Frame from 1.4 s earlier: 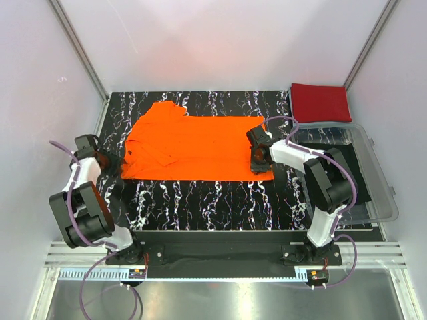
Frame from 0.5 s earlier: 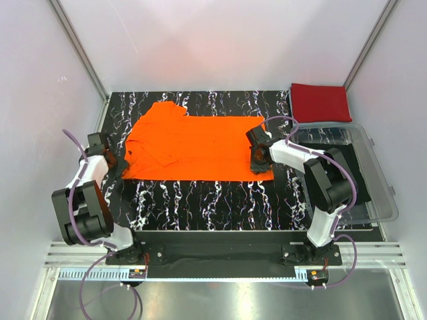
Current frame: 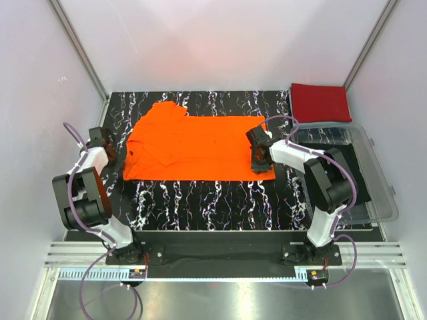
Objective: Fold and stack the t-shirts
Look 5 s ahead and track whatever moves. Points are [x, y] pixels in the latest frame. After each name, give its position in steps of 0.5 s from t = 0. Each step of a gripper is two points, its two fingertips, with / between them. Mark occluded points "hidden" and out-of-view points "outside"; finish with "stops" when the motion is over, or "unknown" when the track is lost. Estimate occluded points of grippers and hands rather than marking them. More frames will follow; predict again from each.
robot's left gripper: [122, 169]/[122, 169] [125, 160]/[129, 157] [128, 169]/[133, 166] [133, 172]/[138, 170] [130, 166]/[130, 166] [123, 166]/[127, 164] [135, 153]/[141, 150] [125, 164]/[128, 160] [130, 167]/[132, 162] [128, 167]/[130, 163] [126, 167]/[129, 163]
robot's right gripper: [258, 172]/[258, 172] [259, 172]/[259, 172] [261, 172]/[261, 172] [260, 172]/[261, 172] [261, 172]/[261, 172] [261, 172]/[261, 172] [235, 157]/[238, 157] [177, 158]/[180, 155] [168, 171]/[170, 166] [170, 164]/[170, 164] [178, 153]/[178, 153]

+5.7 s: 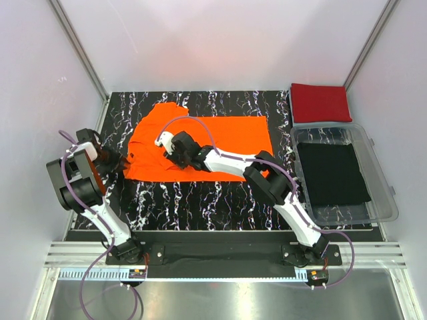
robot's right gripper: [176, 162]/[178, 158] [172, 161]/[174, 158] [166, 170]/[167, 167] [167, 169]/[167, 169] [166, 165]/[166, 165] [166, 168]/[167, 166] [166, 168]/[168, 165] [166, 165]/[166, 165] [168, 162]/[168, 162] [169, 158]/[169, 158] [178, 149]/[178, 149]

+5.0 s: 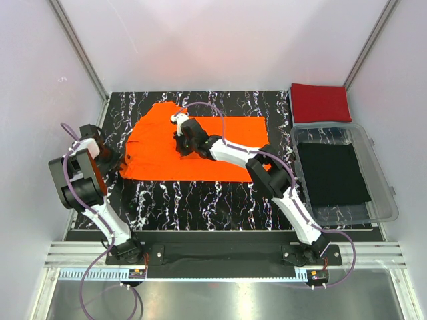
orange t-shirt: [196, 147] [195, 147] [195, 147] [191, 148] [191, 148] [190, 148] [188, 149] [188, 149] [190, 152] [193, 157] [193, 157]
robot's left gripper: [122, 169]/[125, 165] [121, 169]/[124, 165] [120, 170]/[124, 166] [114, 164]/[119, 159] [140, 162]/[145, 158] [137, 169]/[142, 165] [136, 163]/[142, 158] [143, 173]/[149, 168] [140, 178]/[146, 173] [139, 172]/[145, 166] [134, 121]/[139, 116]
robot's right gripper: [178, 149]/[178, 149] [181, 151]/[181, 151] [185, 150]/[185, 150] [187, 144]/[189, 144] [174, 151]/[174, 150] [180, 153]/[180, 153] [200, 153]/[201, 152] [247, 172]/[248, 172] [257, 180]/[258, 180] [264, 187]/[266, 188] [251, 137]/[260, 138]

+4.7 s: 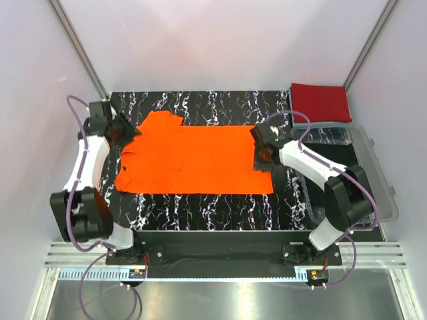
robot's left gripper: [134, 139]/[140, 134] [134, 124]/[140, 119] [136, 131]/[141, 127] [136, 128]/[142, 124] [133, 125]/[139, 121] [135, 126]/[142, 122] [142, 122]/[146, 119] [146, 118]/[146, 118] [143, 112]/[143, 112] [140, 118]/[140, 118] [139, 126]/[139, 126]
robot's right gripper: [257, 170]/[262, 170] [252, 133]/[261, 132] [257, 121]/[264, 120] [258, 125]/[262, 125] [261, 126]/[261, 126] [260, 125]/[260, 125] [259, 125]/[259, 125] [260, 124]/[260, 124] [263, 122]/[263, 122] [266, 122]/[266, 122] [269, 126]/[269, 126]

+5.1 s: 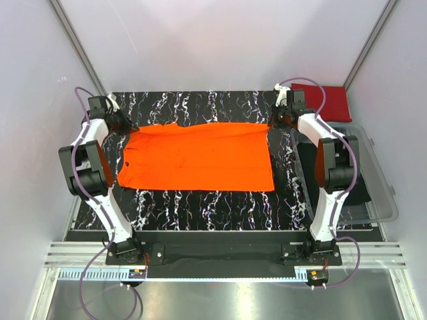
orange t-shirt: [197, 157] [197, 163] [197, 165] stops
robot's left gripper: [138, 128]/[138, 128] [134, 139]/[134, 139] [134, 146]/[134, 146] [134, 151]/[134, 151] [130, 155]/[130, 155] [129, 161]/[130, 160] [131, 158]/[135, 154] [137, 167]/[141, 164] [134, 170]/[137, 167] [131, 153]/[137, 149] [137, 151]/[142, 147]
robot's right gripper: [269, 125]/[269, 125] [268, 137]/[268, 137] [270, 146]/[270, 146] [270, 152]/[270, 152] [269, 159]/[269, 159] [267, 163]/[270, 163] [251, 157]/[252, 157] [257, 166]/[258, 166] [262, 165]/[262, 165] [261, 163]/[264, 163] [219, 137]/[224, 137]

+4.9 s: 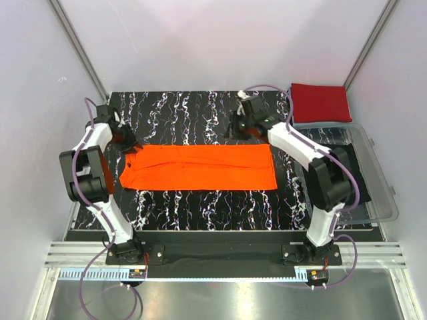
robot's left gripper: [137, 151]/[142, 147] [136, 151]/[142, 147] [140, 149]/[141, 148] [142, 149]/[142, 149] [133, 151]/[138, 148] [134, 161]/[139, 158] [134, 150]/[139, 147] [137, 150]/[141, 147] [136, 154]/[143, 151] [145, 152]/[145, 152] [140, 151]/[140, 151]
robot's right gripper: [225, 138]/[230, 138] [193, 143]/[197, 143] [175, 150]/[180, 149] [172, 151]/[177, 150] [173, 149]/[173, 149] [173, 152]/[173, 152] stops

